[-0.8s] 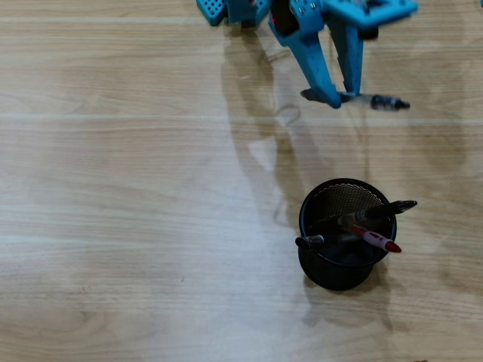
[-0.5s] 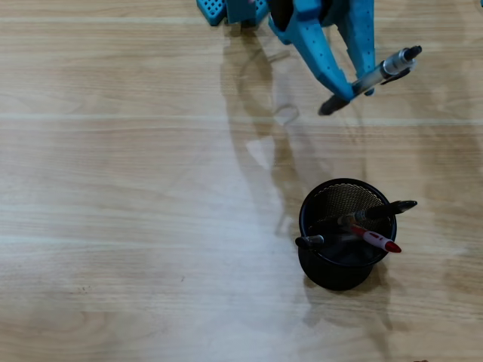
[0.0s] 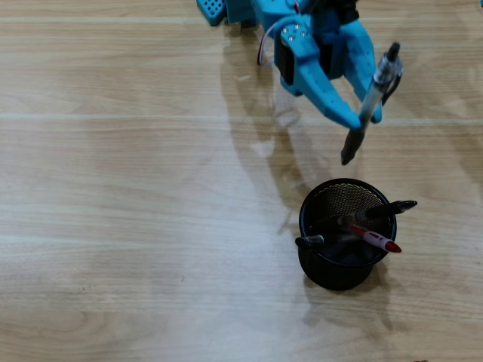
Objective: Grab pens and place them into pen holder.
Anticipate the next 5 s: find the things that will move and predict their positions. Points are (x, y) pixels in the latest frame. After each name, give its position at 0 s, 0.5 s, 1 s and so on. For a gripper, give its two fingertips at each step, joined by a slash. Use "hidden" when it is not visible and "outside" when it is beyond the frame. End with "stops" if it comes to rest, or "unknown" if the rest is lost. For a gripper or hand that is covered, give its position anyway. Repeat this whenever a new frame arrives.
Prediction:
clear pen with black grip: (371, 104) (363, 170) (349, 238) stops
clear pen with black top: (330, 240) (330, 240) (349, 253) stops
blue gripper: (357, 127)/(377, 121) (350, 186)/(367, 180) (346, 187)/(365, 180) (308, 146)/(320, 141) (269, 105)/(274, 102) (245, 84)/(245, 81) (242, 89)/(242, 87) stops

